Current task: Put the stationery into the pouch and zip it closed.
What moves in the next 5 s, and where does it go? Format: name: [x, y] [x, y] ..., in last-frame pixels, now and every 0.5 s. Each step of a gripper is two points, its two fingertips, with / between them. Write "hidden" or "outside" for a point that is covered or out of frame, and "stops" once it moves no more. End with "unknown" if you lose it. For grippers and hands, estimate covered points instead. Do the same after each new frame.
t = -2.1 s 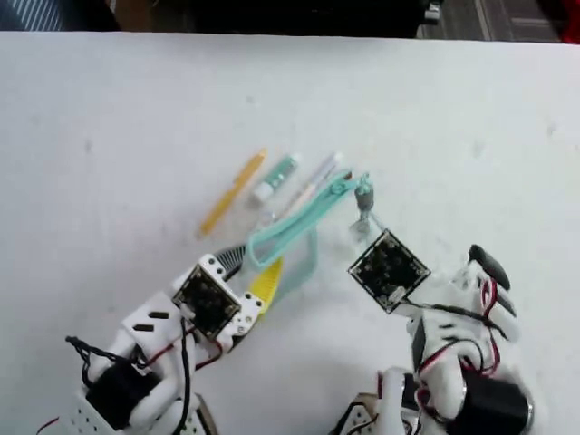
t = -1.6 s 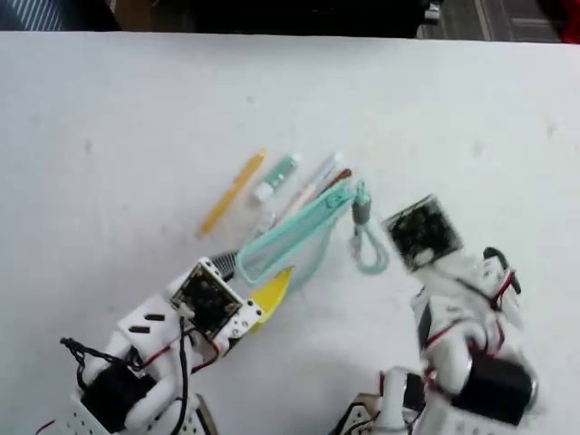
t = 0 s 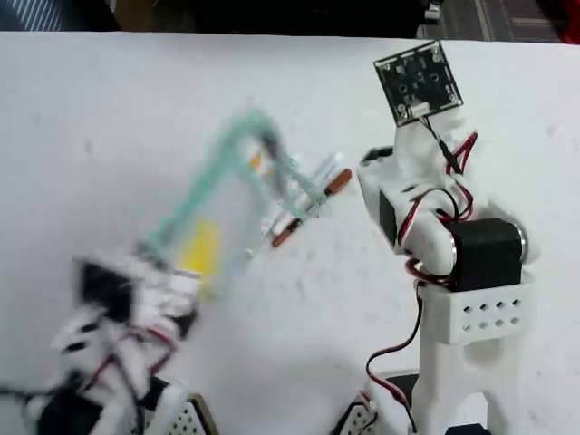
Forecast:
teal mesh zipper pouch: [220, 205] [72, 205] [82, 221] [85, 223] [86, 223] [86, 223] [109, 196] [241, 216] [280, 252] [291, 256] [300, 268]
yellow pen: [233, 193] [233, 193] [233, 193] [233, 193] [235, 193] [246, 193] [270, 138] [394, 129] [448, 201] [451, 190] [402, 207]
left gripper: [201, 217]/[211, 220] [58, 215]/[66, 213] [67, 221]/[74, 218] [70, 224]/[77, 221] [71, 225]/[78, 222] [71, 225]/[78, 222] [96, 202]/[104, 200] [214, 222]/[228, 242] [249, 261]/[261, 278] [260, 264]/[271, 279] [269, 271]/[278, 287]
right gripper: [364, 161]/[390, 150] [242, 172]/[271, 157] [231, 166]/[271, 160] [237, 172]/[273, 168] [244, 177]/[274, 177] [246, 172]/[256, 172] [261, 98]/[275, 96] [397, 78]/[418, 78] [448, 169]/[473, 168] [456, 160]/[484, 160] [405, 177]/[432, 172]

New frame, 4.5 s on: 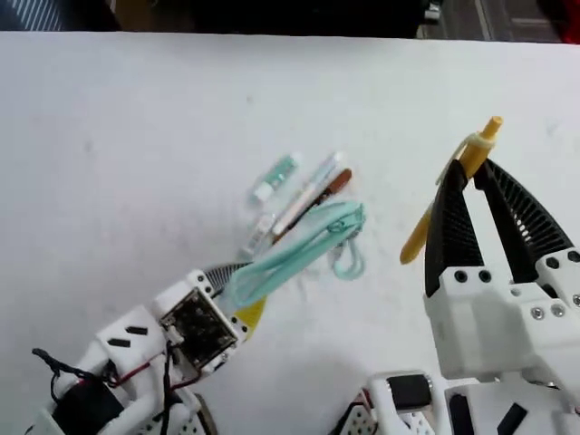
teal mesh zipper pouch: [291, 256] [300, 268] [308, 281] [297, 267] [282, 247] [273, 236] [271, 234] [270, 234] [277, 239] [279, 240] [276, 233]
yellow pen: [451, 190] [402, 207] [352, 223] [317, 213] [285, 197] [236, 151] [225, 141] [225, 147] [215, 143] [227, 161] [239, 218]
left gripper: [260, 264]/[271, 279] [269, 271]/[278, 287] [278, 278]/[285, 294] [272, 266]/[279, 279] [261, 249]/[270, 259] [257, 242]/[266, 249] [259, 242]/[268, 250] [259, 242]/[268, 250] [265, 247]/[273, 255] [266, 248]/[275, 256] [259, 240]/[268, 246]
right gripper: [456, 160]/[484, 160] [405, 177]/[432, 172] [355, 193]/[380, 185] [312, 181]/[336, 170] [272, 160]/[293, 148] [217, 110]/[238, 98] [206, 102]/[226, 91] [207, 110]/[225, 99] [195, 104]/[212, 94] [210, 123]/[228, 113] [223, 192]/[242, 178]

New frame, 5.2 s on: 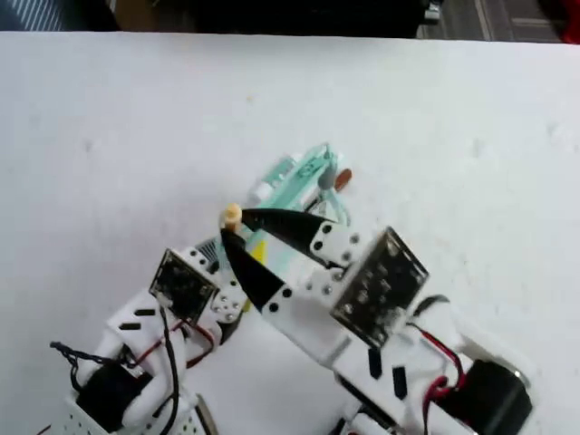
teal mesh zipper pouch: [275, 229] [280, 237] [254, 238] [212, 222] [179, 208] [203, 209] [226, 217] [235, 221] [245, 229] [253, 236] [253, 236]
yellow pen: [240, 249] [249, 269] [237, 275] [193, 265] [165, 251] [186, 251] [206, 260] [214, 264] [222, 271] [228, 277] [228, 277]
red and black pen: [312, 208] [312, 208] [312, 208] [312, 208] [312, 208] [312, 208] [314, 210] [319, 214] [321, 215] [322, 215] [339, 204]
left gripper: [256, 236]/[265, 241] [278, 247]/[287, 255] [255, 243]/[264, 249] [201, 222]/[210, 226] [170, 205]/[178, 207] [197, 205]/[205, 208] [220, 213]/[229, 217] [230, 218]/[238, 222] [239, 228]/[247, 233] [245, 237]/[253, 242] [245, 237]/[253, 242]
right gripper: [223, 228]/[242, 213] [233, 220]/[271, 173] [271, 194]/[317, 151] [338, 166]/[390, 145] [325, 172]/[366, 163] [328, 173]/[361, 173] [329, 180]/[353, 181] [333, 181]/[347, 184] [333, 181]/[346, 185] [333, 181]/[346, 185] [344, 167]/[358, 170]

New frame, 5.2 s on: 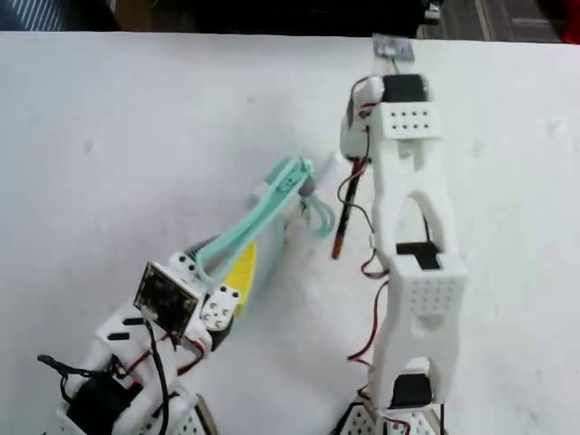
yellow pen: [228, 277] [228, 277] [239, 273] [242, 275] [242, 275] [242, 275] [242, 275] [242, 275] [242, 277] [241, 282] [240, 287]
red and black pen: [350, 196] [401, 156] [407, 202] [446, 225] [381, 211] [317, 198] [264, 188] [254, 196] [248, 201] hidden hidden
left gripper: [246, 237]/[254, 242] [246, 236]/[255, 241] [264, 243]/[275, 253] [267, 246]/[279, 256] [267, 246]/[279, 256] [267, 246]/[279, 256] [267, 246]/[279, 256] [267, 246]/[279, 256] [266, 247]/[277, 257] [261, 250]/[272, 260] [257, 254]/[267, 262]
right gripper: [352, 158]/[365, 160] [401, 100]/[417, 100] [407, 140]/[436, 132] [455, 185]/[496, 174] [387, 162]/[424, 151] [319, 140]/[351, 127] [262, 123]/[291, 110] [249, 132]/[277, 118] [243, 153]/[268, 137] [247, 192]/[269, 170] [251, 231]/[269, 204]

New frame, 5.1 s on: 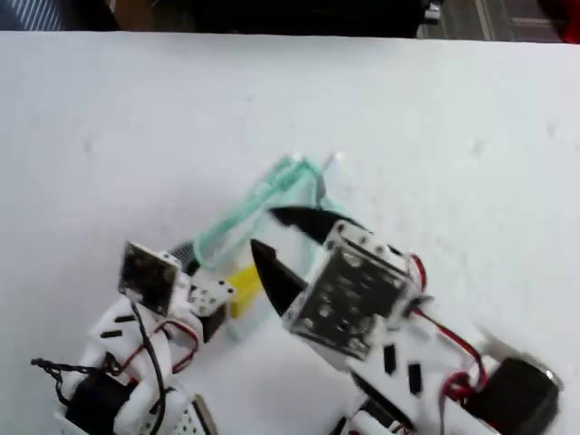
teal mesh zipper pouch: [262, 240] [257, 237] [252, 235] [249, 233] [247, 232] [242, 231] [216, 220] [212, 216] [199, 210] stops
yellow pen: [240, 288] [236, 289] [231, 290] [228, 290] [226, 290] [220, 289] [200, 279] [196, 275] [186, 271] stops
left gripper: [256, 255]/[266, 263] [249, 248]/[258, 254] [242, 241]/[250, 246] [237, 237]/[246, 241] [235, 236]/[243, 241] [229, 235]/[238, 239] [204, 225]/[212, 228] [199, 221]/[207, 223] [187, 214]/[195, 216] stops
right gripper: [252, 239]/[269, 210] [295, 231]/[311, 210] [338, 222]/[353, 209] [362, 226]/[375, 217] [357, 225]/[370, 216] [343, 219]/[355, 210] [322, 191]/[342, 185] [327, 183]/[349, 181] [343, 182]/[367, 182] [348, 184]/[375, 183] [338, 182]/[367, 181]

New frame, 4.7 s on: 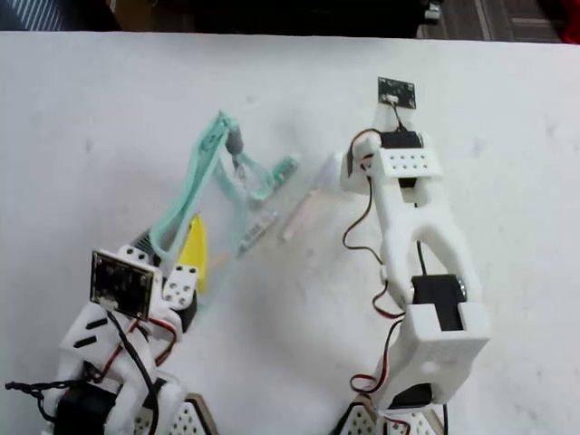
white pastel pen: [311, 197] [311, 197] [311, 197] [320, 198] [325, 199] stops
right gripper: [346, 185]/[374, 184] [333, 180]/[363, 179] [320, 176]/[351, 174] [321, 172]/[340, 173] [326, 171]/[338, 174] stops

